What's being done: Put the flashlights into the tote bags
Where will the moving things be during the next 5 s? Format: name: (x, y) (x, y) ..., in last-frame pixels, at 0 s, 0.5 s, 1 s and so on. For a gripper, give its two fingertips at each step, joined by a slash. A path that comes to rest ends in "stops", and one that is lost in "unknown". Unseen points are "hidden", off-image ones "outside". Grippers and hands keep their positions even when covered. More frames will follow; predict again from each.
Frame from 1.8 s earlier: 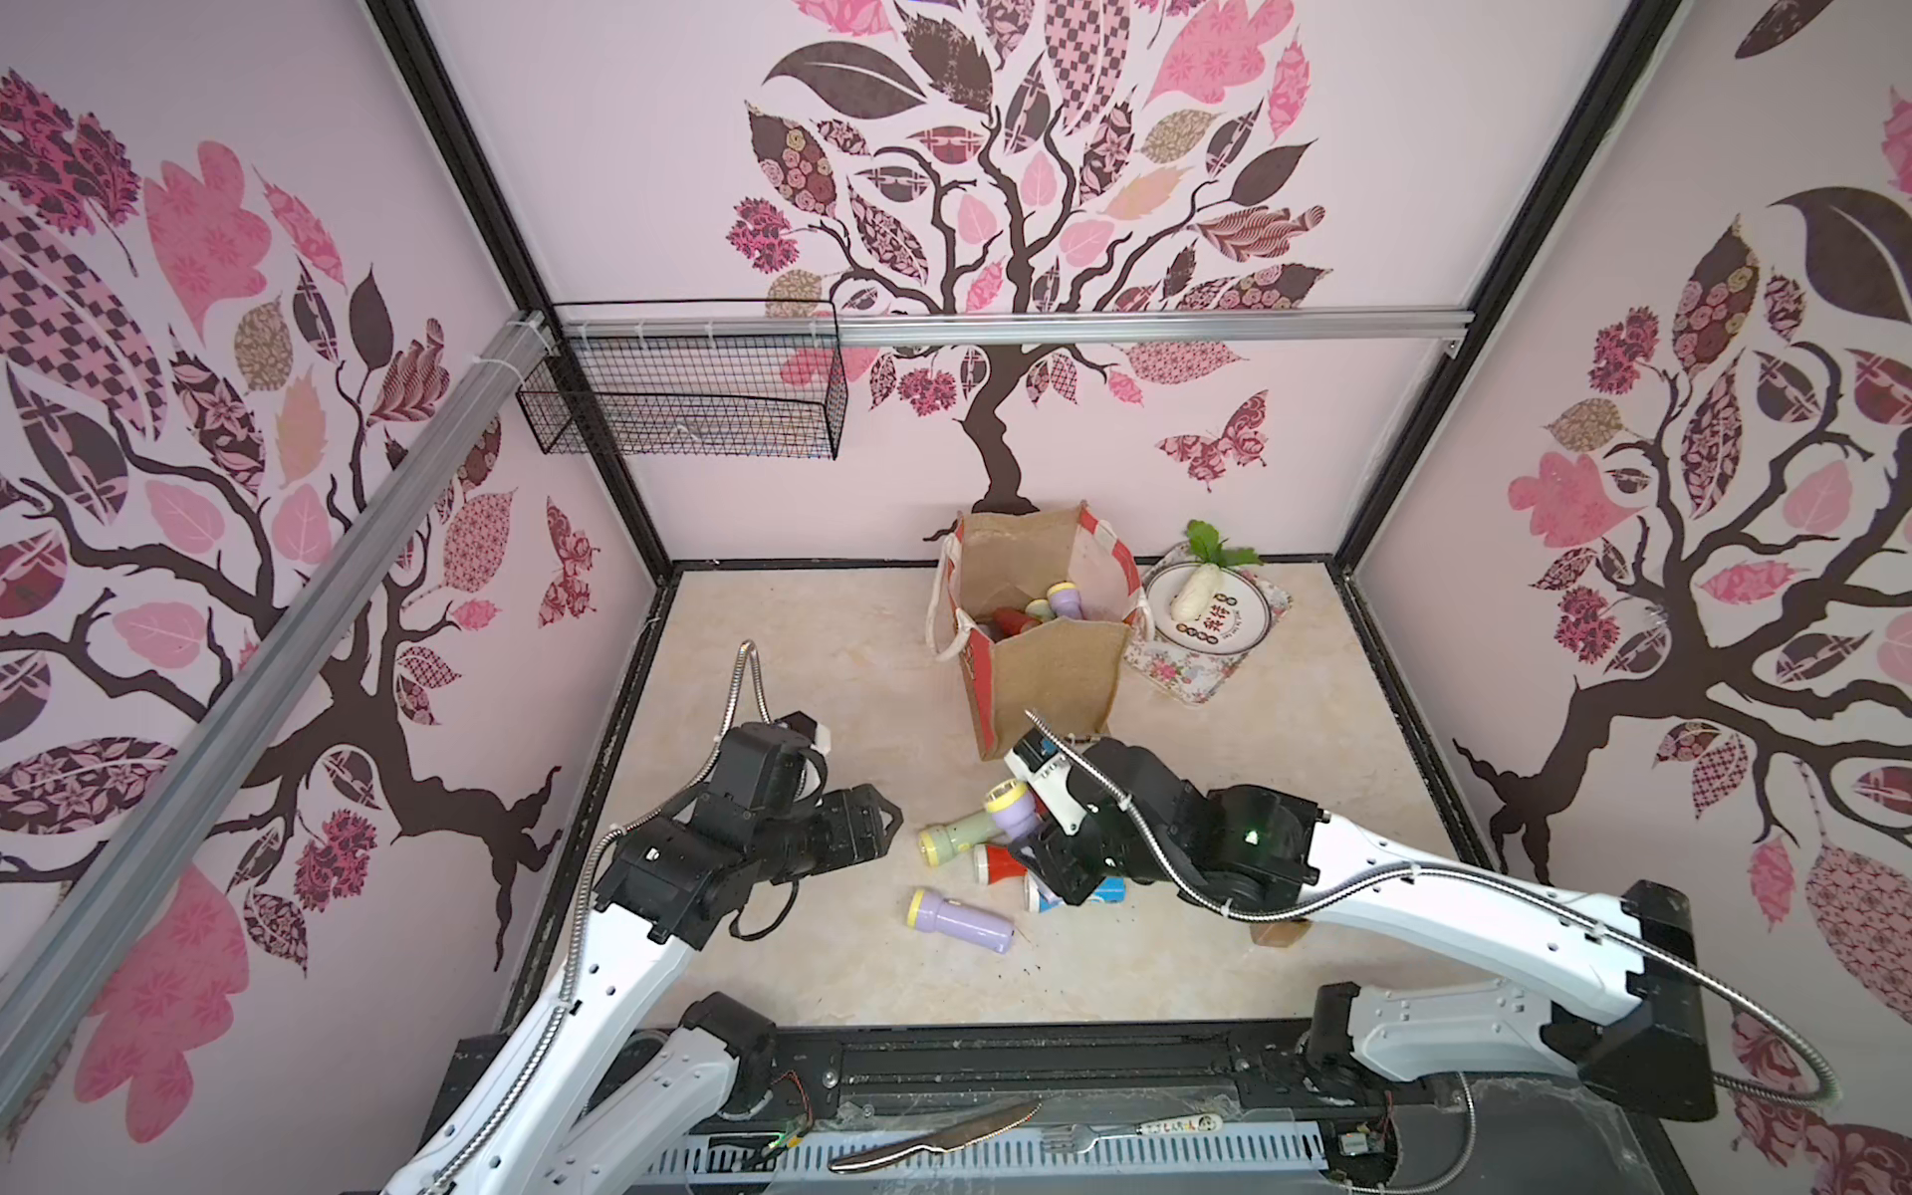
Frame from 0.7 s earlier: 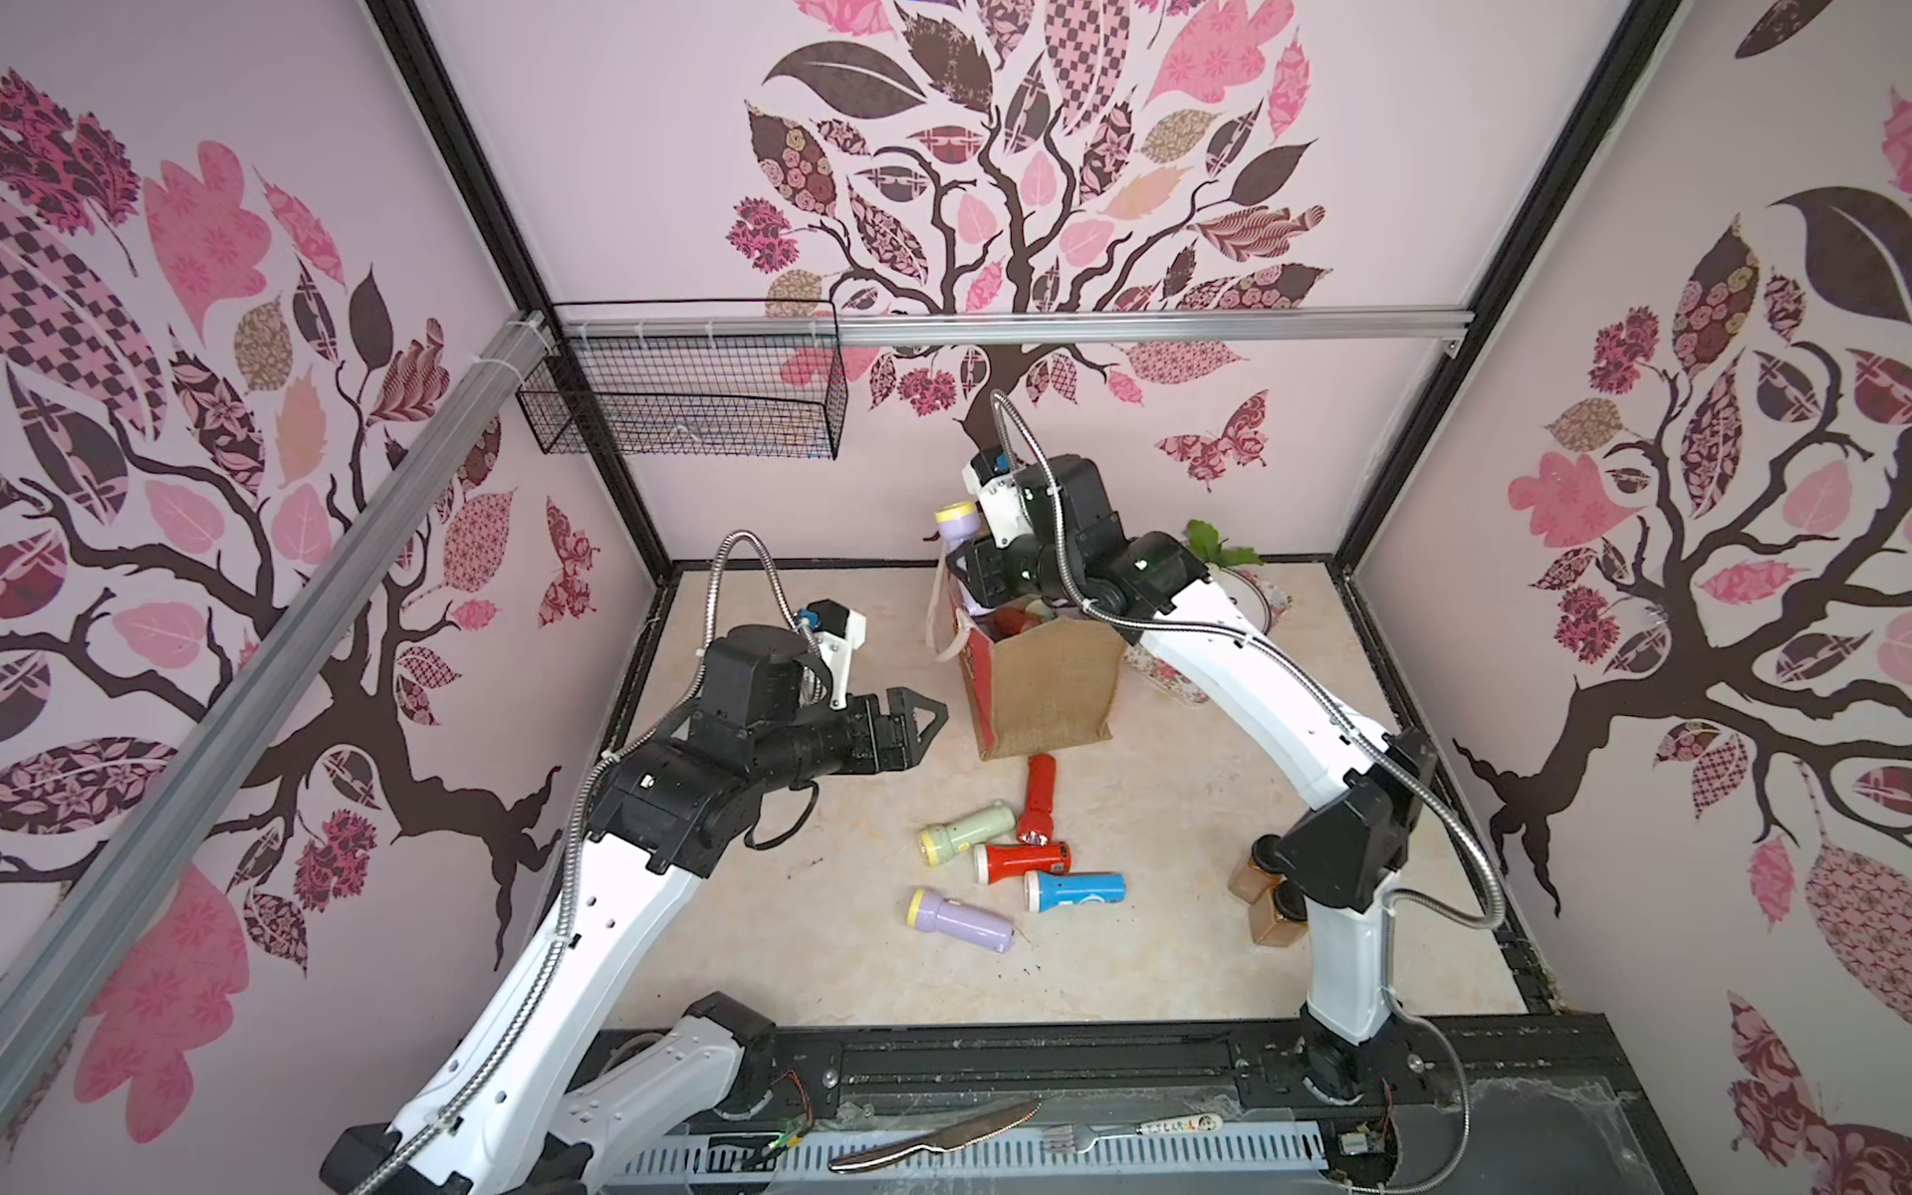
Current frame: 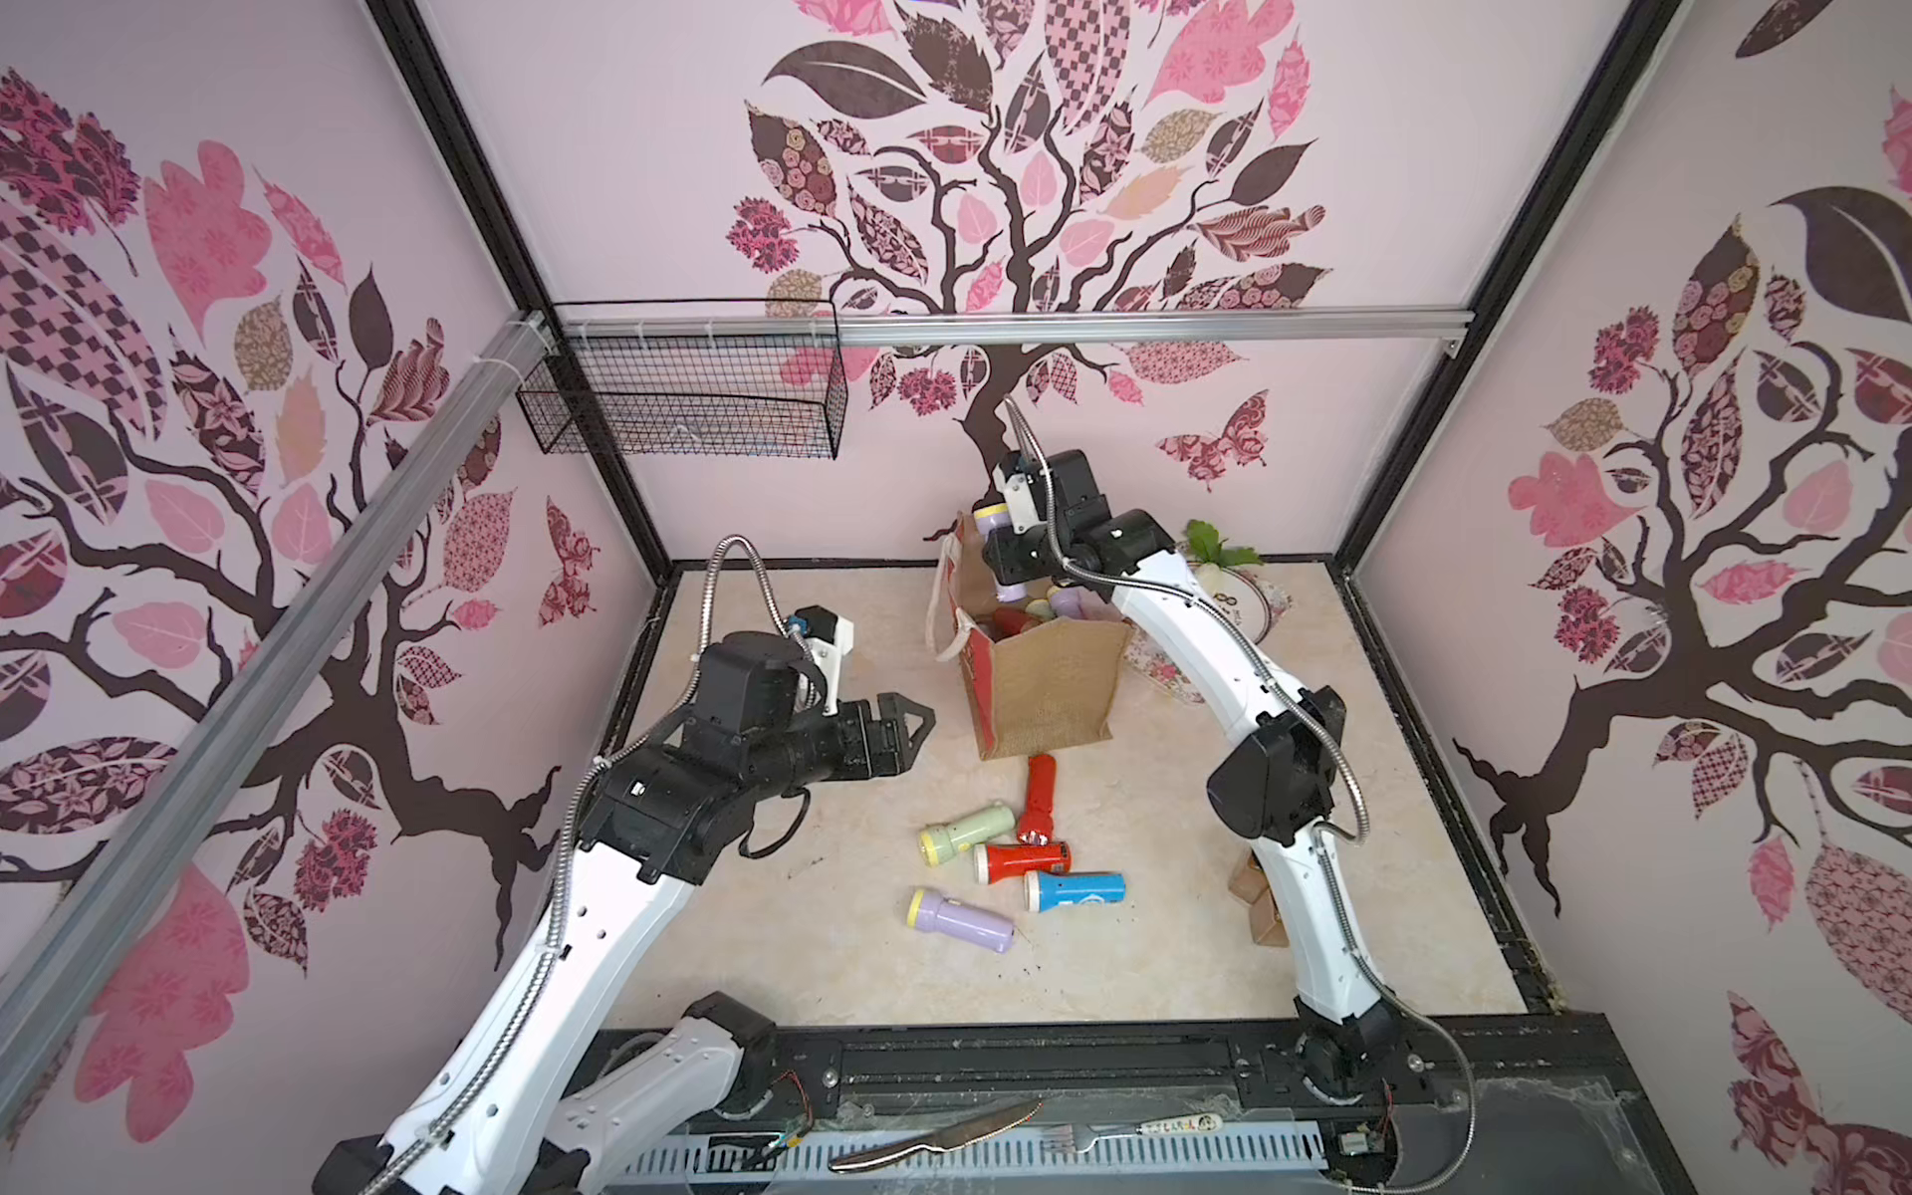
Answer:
purple flashlight with yellow rim: (1001, 553) (1005, 573) (1008, 600) (1012, 621) stops
left gripper: (935, 714)/(917, 744) (931, 714)/(913, 744) (926, 713)/(908, 745) (914, 720)/(896, 758) (903, 749)/(887, 786) (895, 782)/(880, 815) (887, 810)/(872, 839) (883, 851)/(871, 875) (914, 890)/(902, 911) (955, 886)/(938, 913) (982, 890)/(958, 921)
right gripper: (986, 562)/(1022, 550) (990, 580)/(1024, 570) (987, 590)/(1019, 590) (987, 551)/(1006, 576) (982, 538)/(994, 576) (1002, 607)/(1021, 648) (1043, 708)/(1075, 753) (1070, 794)/(1124, 848) (1084, 831)/(1141, 884) (1095, 835)/(1152, 893) (1101, 836)/(1158, 896)

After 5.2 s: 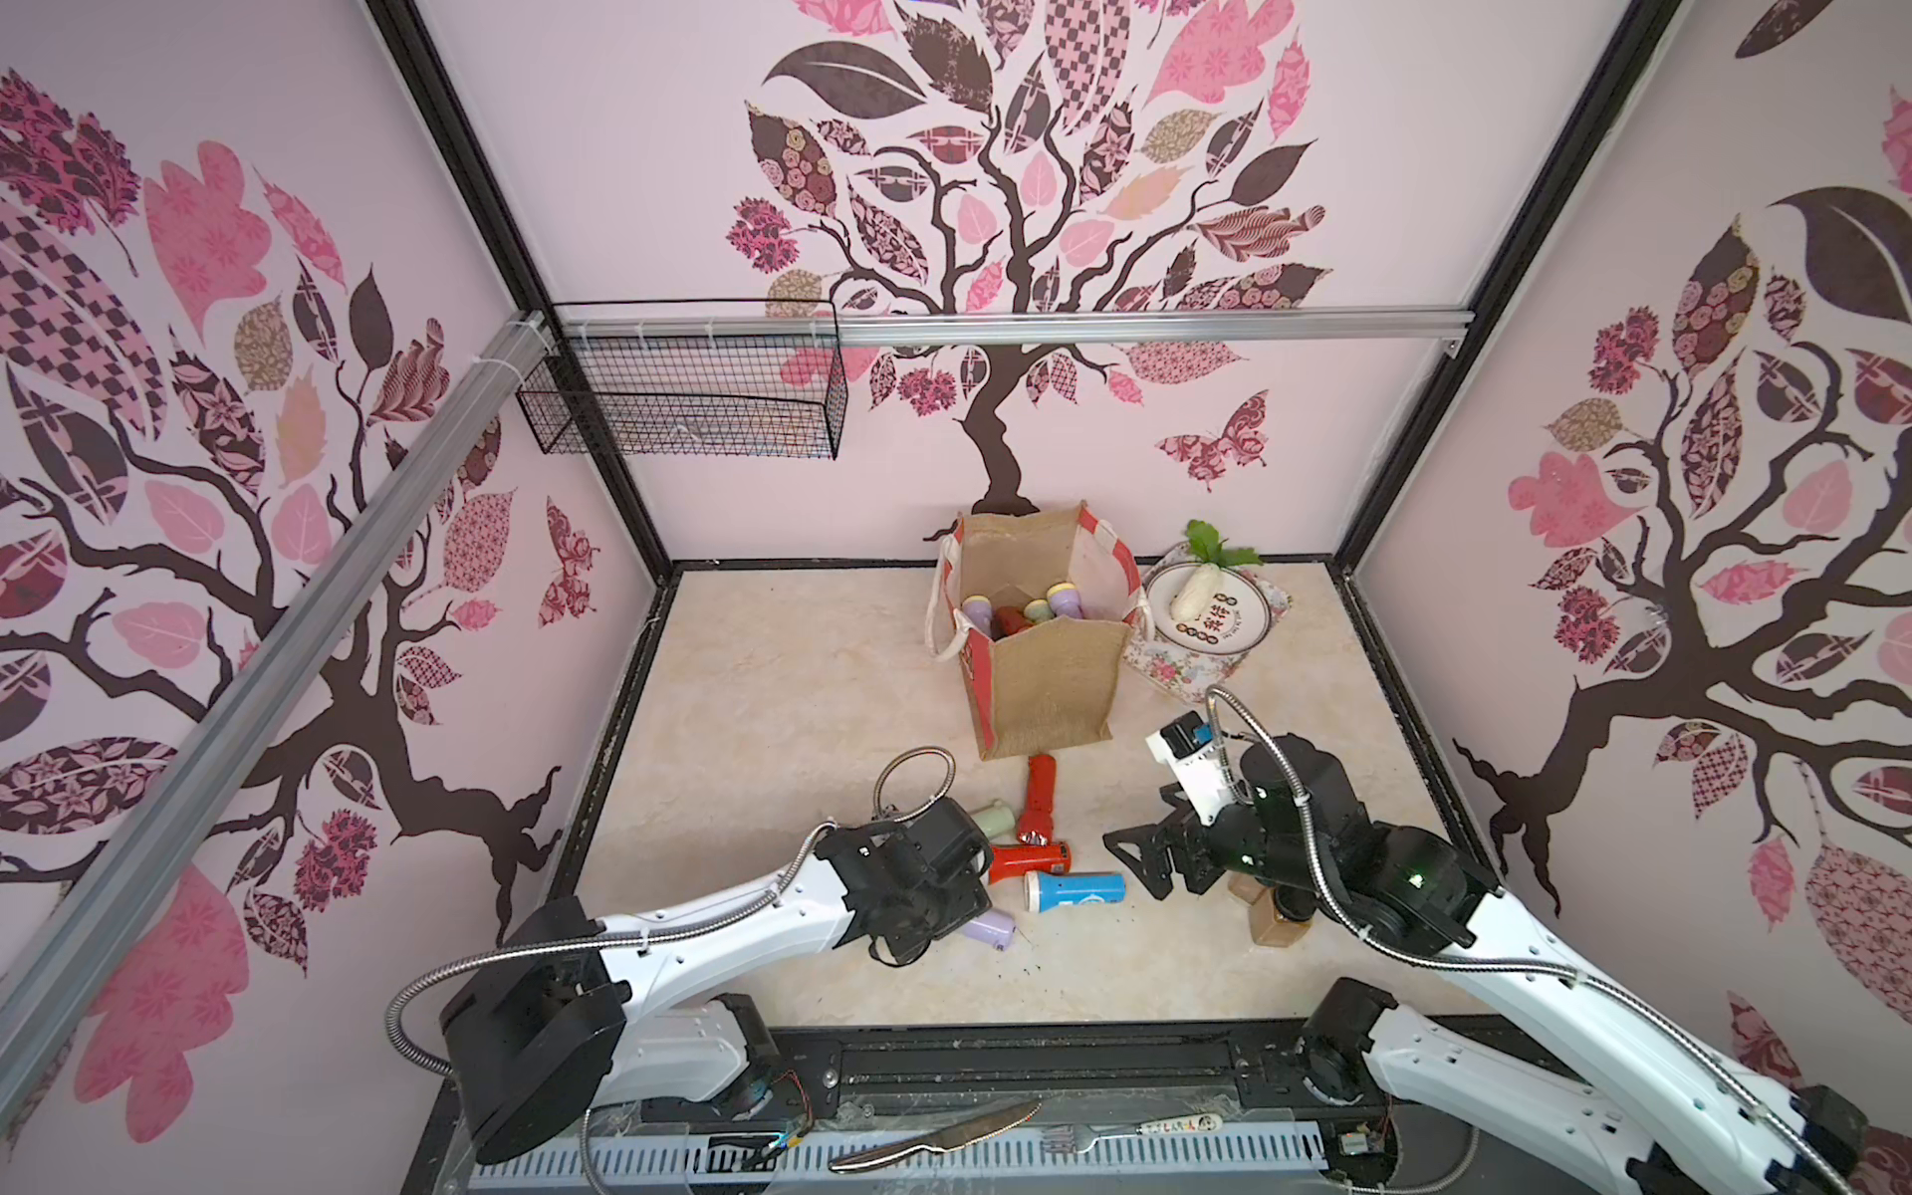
purple flashlight with yellow rim: (959, 920) (959, 926) (947, 926) (937, 912) (937, 913) (931, 909) (930, 831) (962, 674) (980, 597) (1001, 592) (1014, 608)
left gripper: (989, 893)/(962, 926) (989, 905)/(947, 938) (971, 915)/(930, 931) (961, 905)/(919, 915) (964, 917)/(917, 923) (958, 918)/(910, 924) (957, 842)/(913, 848) (988, 683)/(946, 689) (1009, 594)/(967, 602) (1028, 586)/(989, 595) (1035, 600)/(999, 611)
right gripper: (1102, 836)/(1159, 896) (1105, 834)/(1162, 896) (1108, 831)/(1162, 894) (1108, 828)/(1162, 891) (1108, 828)/(1165, 890) (1113, 828)/(1167, 890) (1114, 813)/(1166, 875) (1114, 783)/(1160, 845) (1126, 770)/(1171, 835) (1144, 768)/(1186, 834) (1152, 764)/(1194, 833)

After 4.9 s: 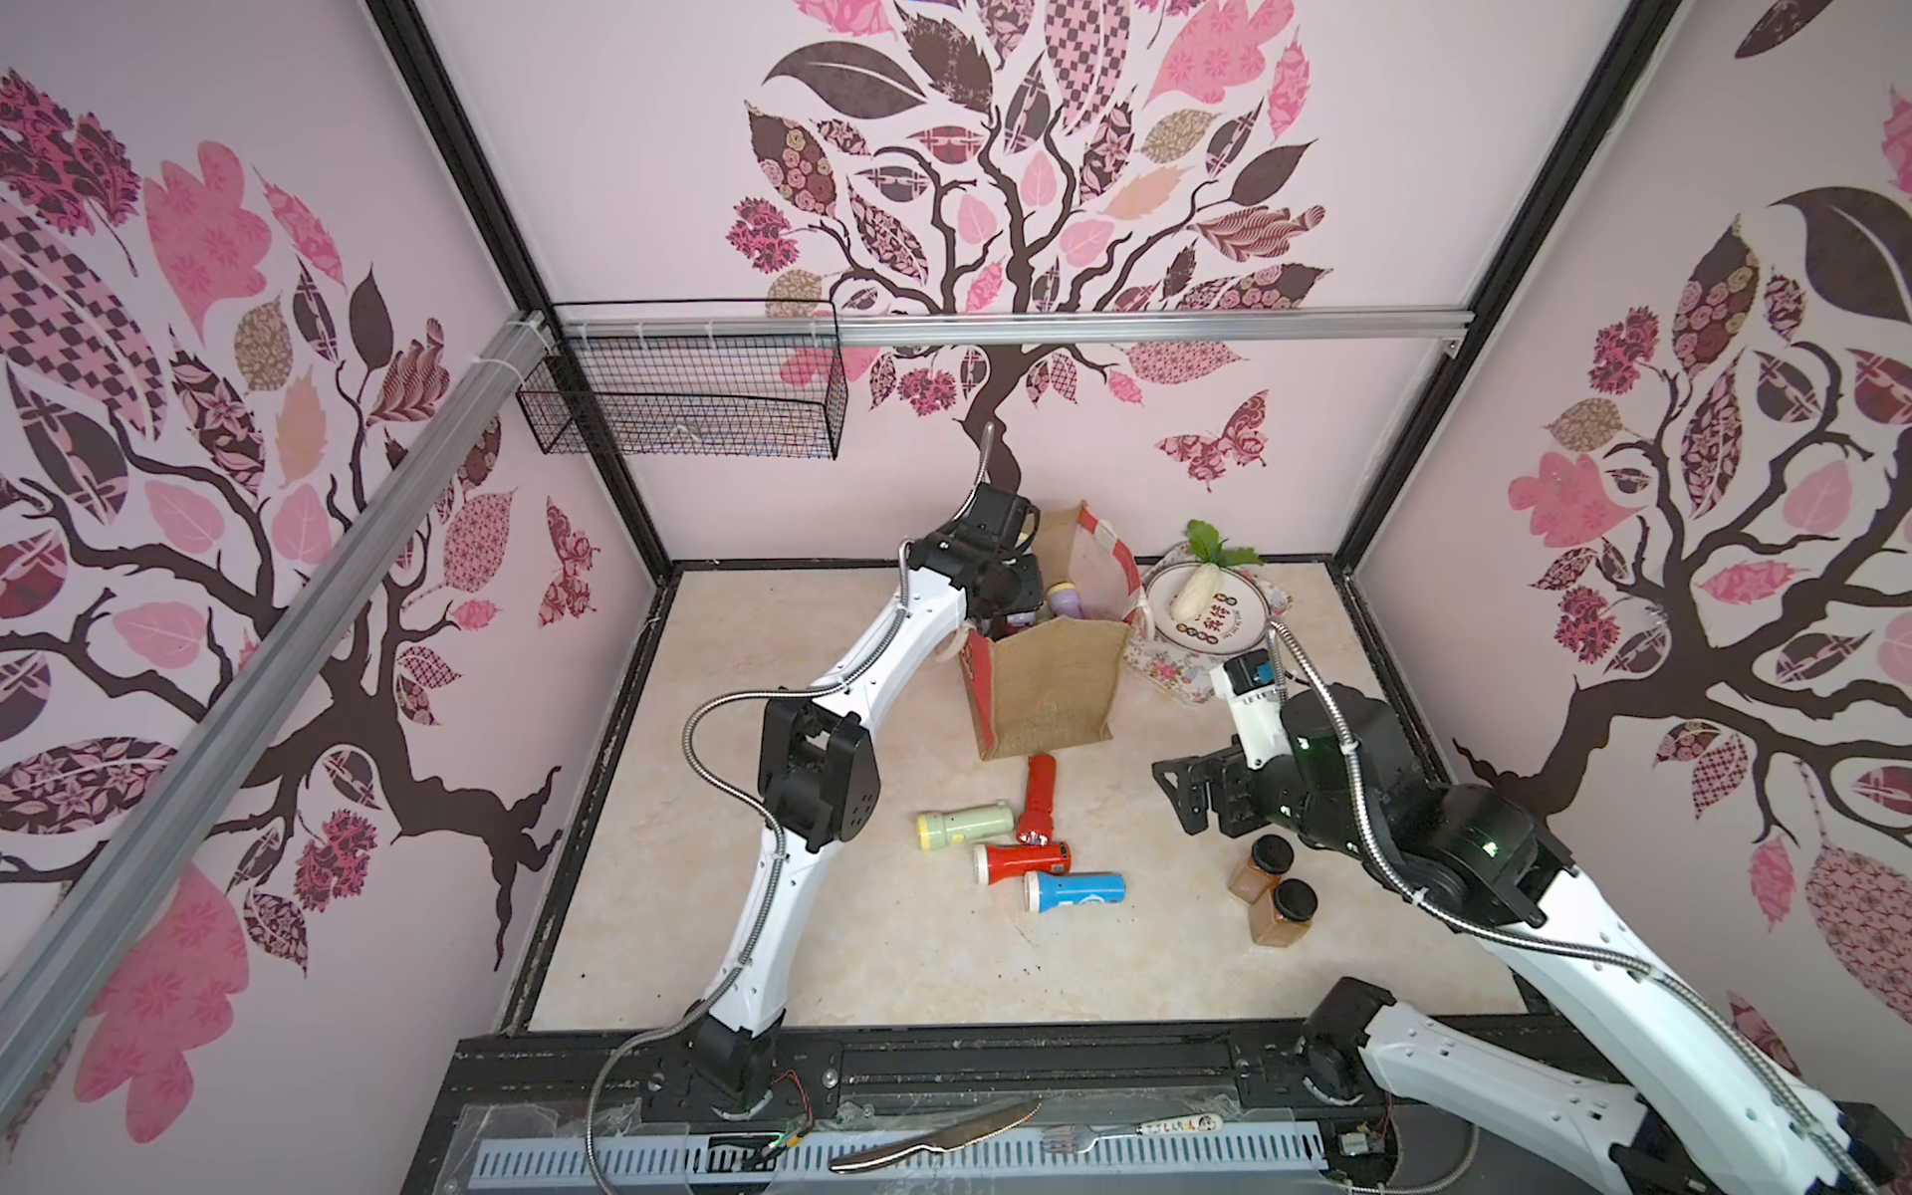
left gripper: (1034, 600)/(998, 609) (1042, 600)/(1002, 616) (1056, 550)/(1038, 579) (1040, 563)/(1032, 599) (960, 693)/(943, 729) (921, 783)/(906, 814) (915, 819)/(898, 849) stops
right gripper: (1150, 765)/(1192, 834) (1159, 763)/(1201, 831) (1168, 765)/(1209, 834) (1146, 802)/(1193, 863) (1102, 849)/(1158, 893) (1077, 867)/(1126, 899) (1058, 872)/(1101, 897) (1046, 878)/(1084, 902) (1049, 884)/(1081, 911) (1041, 888)/(1072, 922) (1039, 889)/(1067, 928)

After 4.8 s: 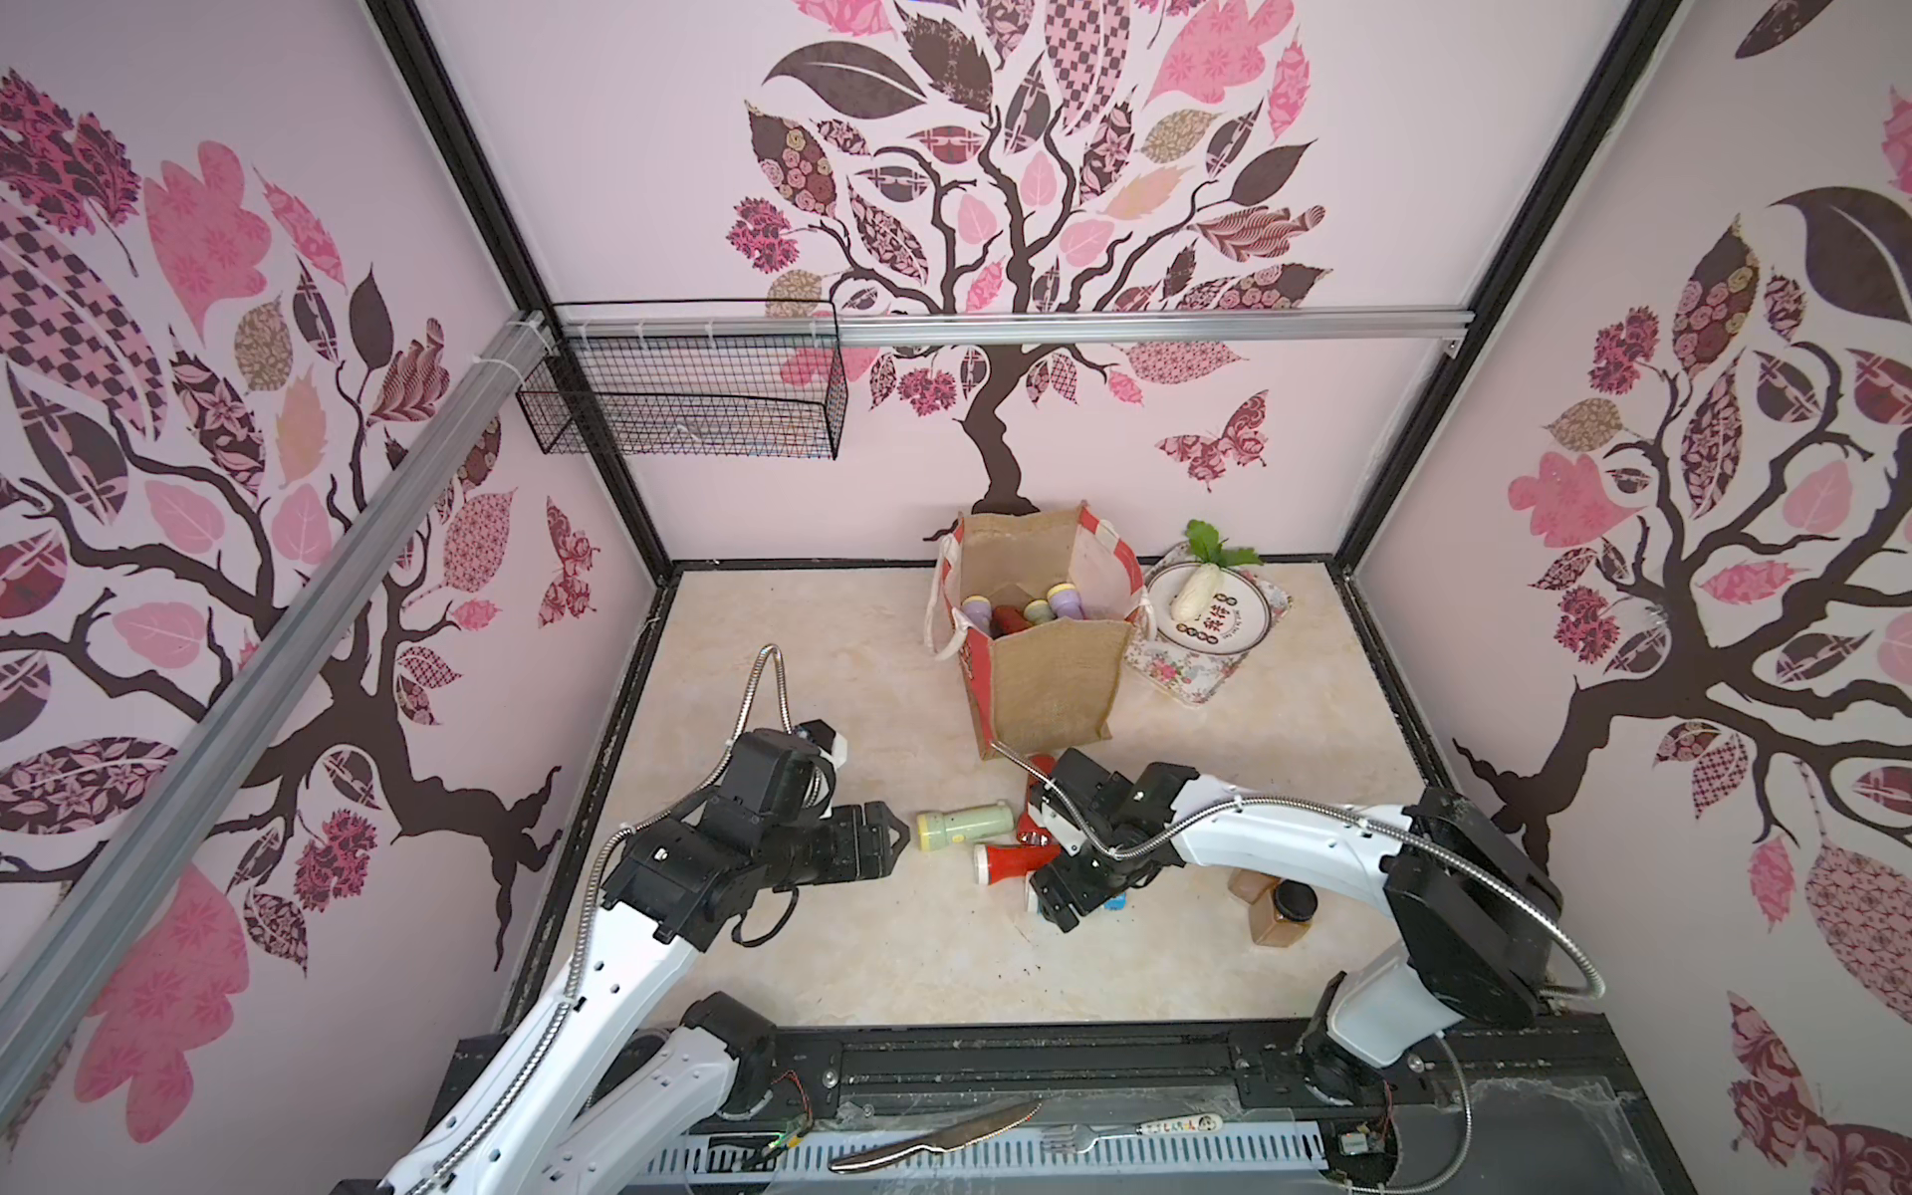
blue flashlight: (1079, 893) (1076, 893) (1075, 893) (1075, 893) (1075, 893) (1067, 864) (1053, 815) (1039, 766) (1007, 650) (1000, 564) (1015, 541)
left gripper: (908, 831)/(893, 857) (908, 831)/(893, 857) (908, 831)/(893, 857) (908, 831)/(893, 857) (908, 831)/(893, 857) (912, 825)/(897, 853) (919, 815)/(903, 845) (926, 805)/(909, 837) (933, 777)/(908, 817) (936, 758)/(906, 803) (937, 753)/(907, 798)
right gripper: (1037, 890)/(1067, 929) (1043, 888)/(1069, 927) (1048, 890)/(1072, 929) (1052, 895)/(1076, 934) (1056, 900)/(1080, 939) (1050, 878)/(1077, 906) (1038, 838)/(1069, 849) (1027, 799)/(1061, 791) (997, 688)/(1032, 673) (990, 597)/(1025, 584) (1002, 568)/(1035, 556)

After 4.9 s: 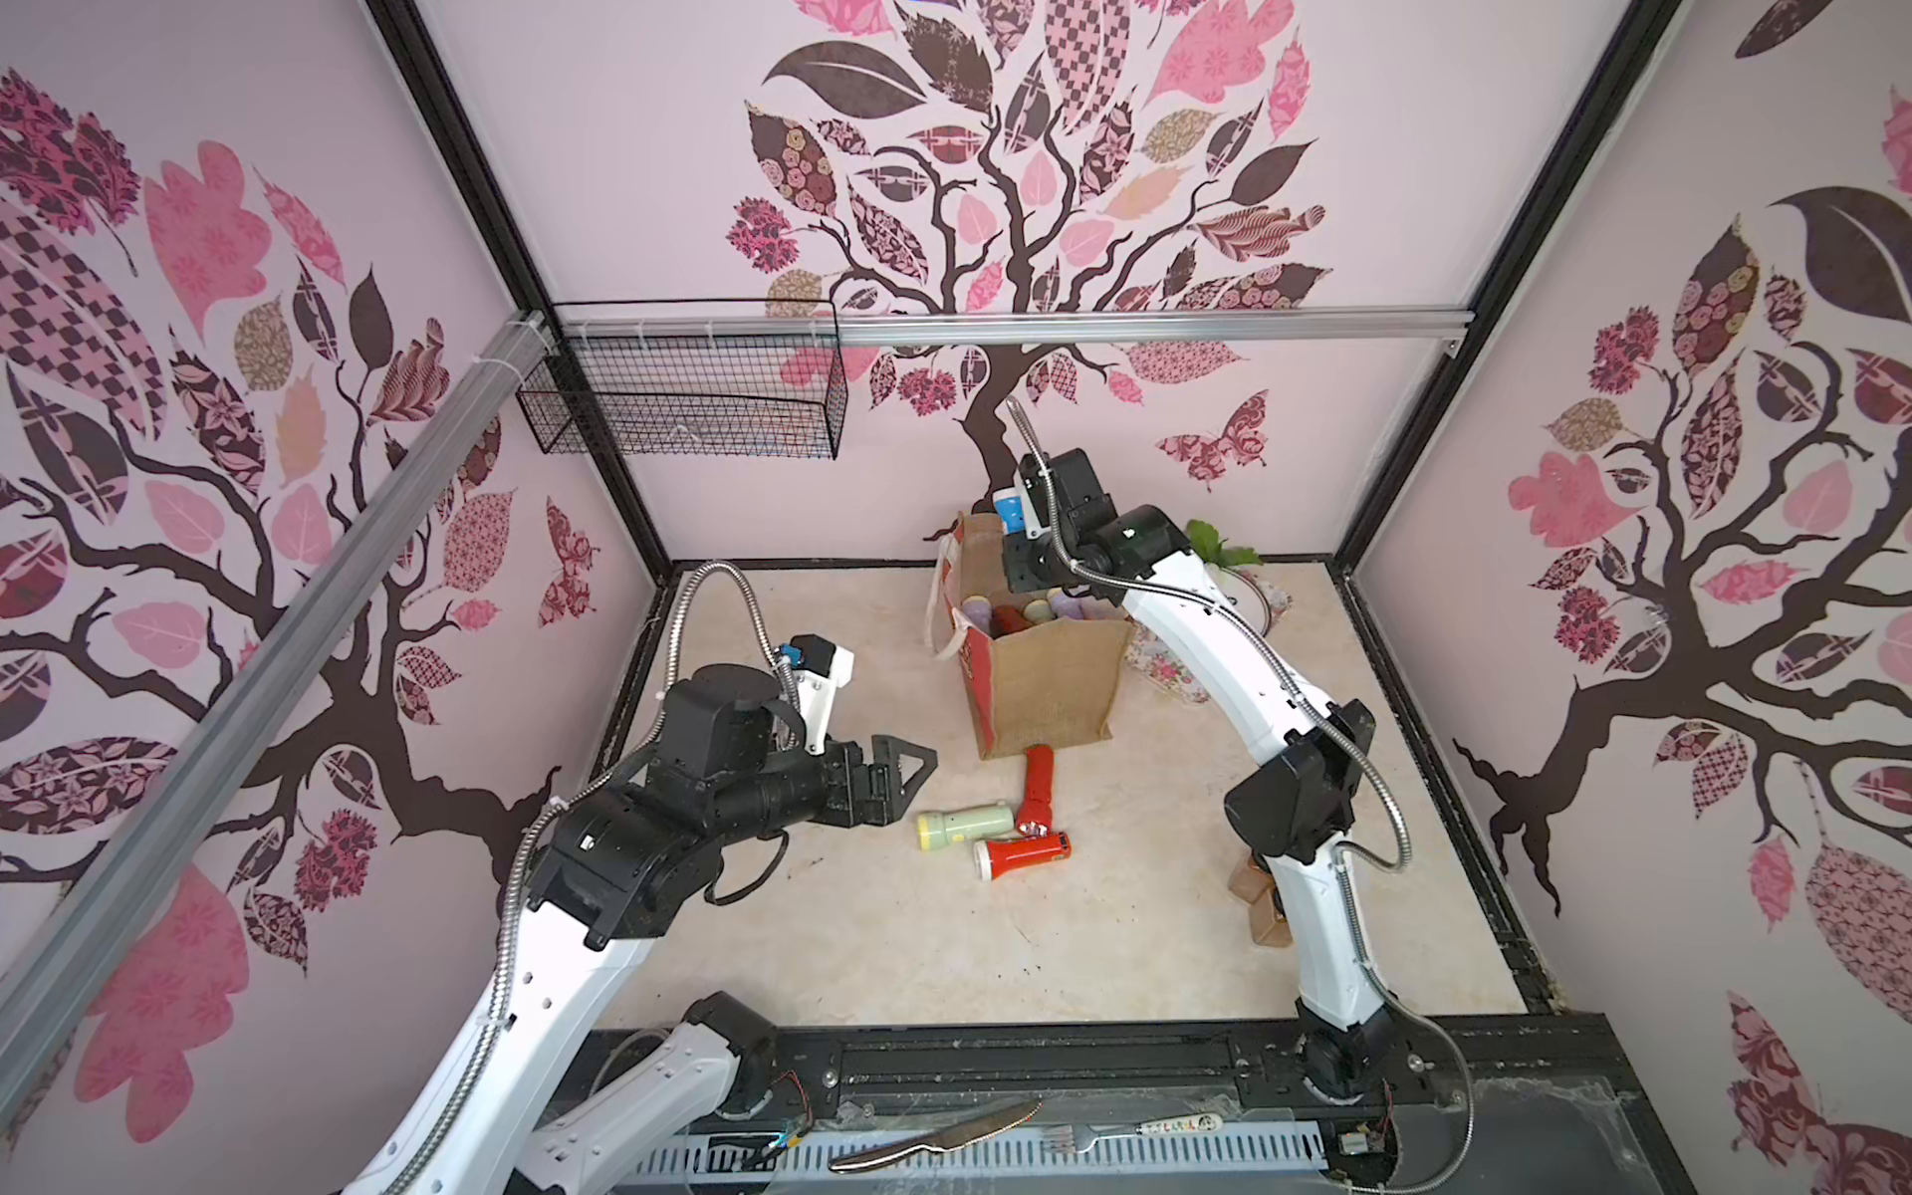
blue flashlight: (1016, 535) (1010, 568) (1005, 596) (1001, 610) stops
left gripper: (938, 753)/(908, 798) (931, 755)/(901, 801) (923, 757)/(894, 805) (919, 761)/(892, 807) (929, 773)/(903, 813) (948, 789)/(928, 821) (983, 777)/(965, 804) (1007, 780)/(989, 804) (1032, 777)/(1011, 801) (1053, 777)/(1021, 791) (1059, 780)/(1019, 787)
right gripper: (1004, 562)/(1037, 550) (996, 593)/(1029, 581) (990, 608)/(1019, 610) (988, 592)/(1008, 624) (1006, 576)/(1021, 617) (1044, 668)/(1066, 716) (1081, 780)/(1123, 828) (1102, 801)/(1150, 857) (1120, 798)/(1165, 860) stops

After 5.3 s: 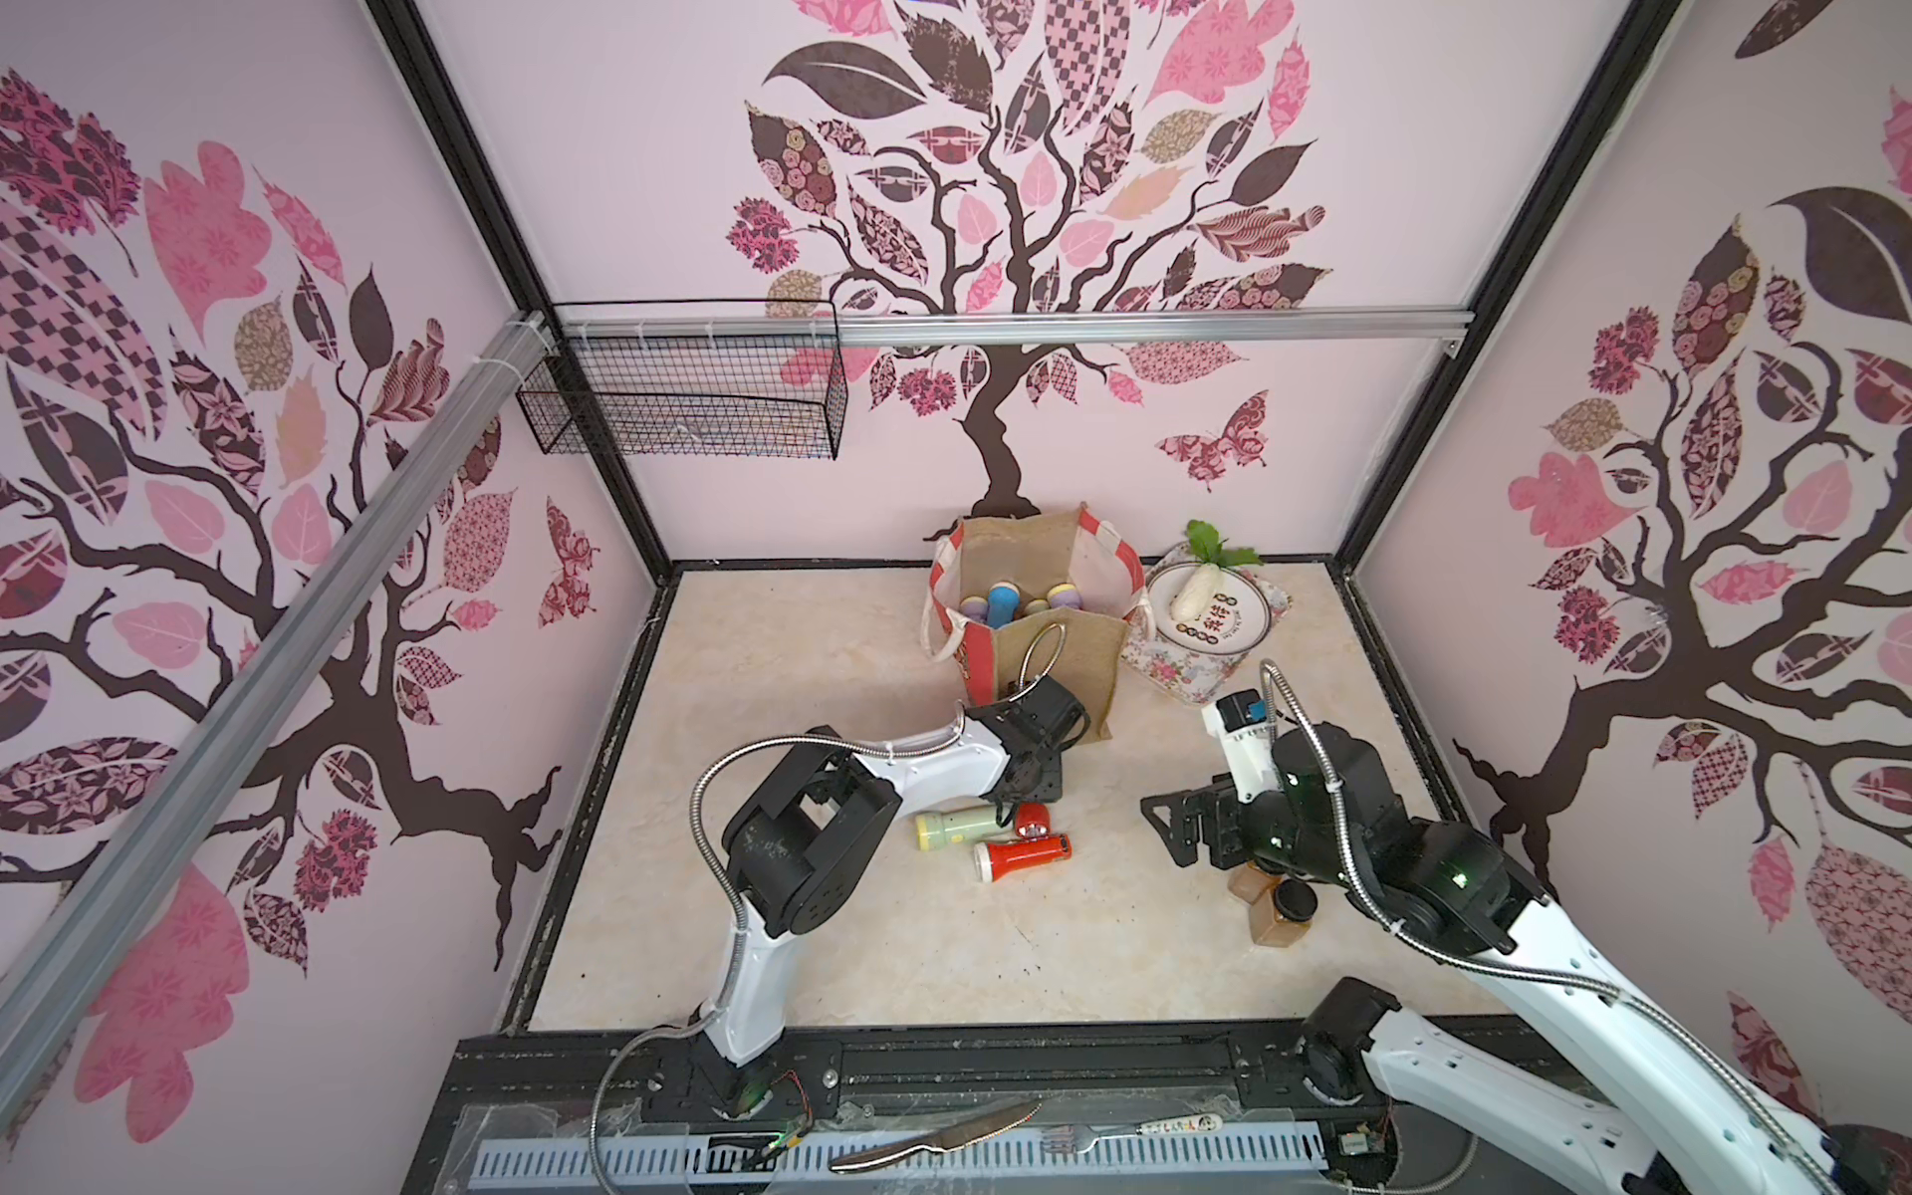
red flashlight: (1034, 792) (1035, 781) (1037, 771) (1033, 681) (1029, 592) (1001, 566) (1011, 586) hidden hidden hidden hidden
left gripper: (1058, 786)/(1019, 789) (1059, 774)/(1019, 778) (1061, 762)/(1019, 768) (1056, 671)/(1015, 677) (1052, 580)/(1011, 586) (1023, 554)/(983, 563) (1035, 581)/(996, 593) (1047, 598)/(1010, 610) (1041, 580)/(1016, 600) (1031, 553)/(1020, 586) (989, 595)/(984, 634)

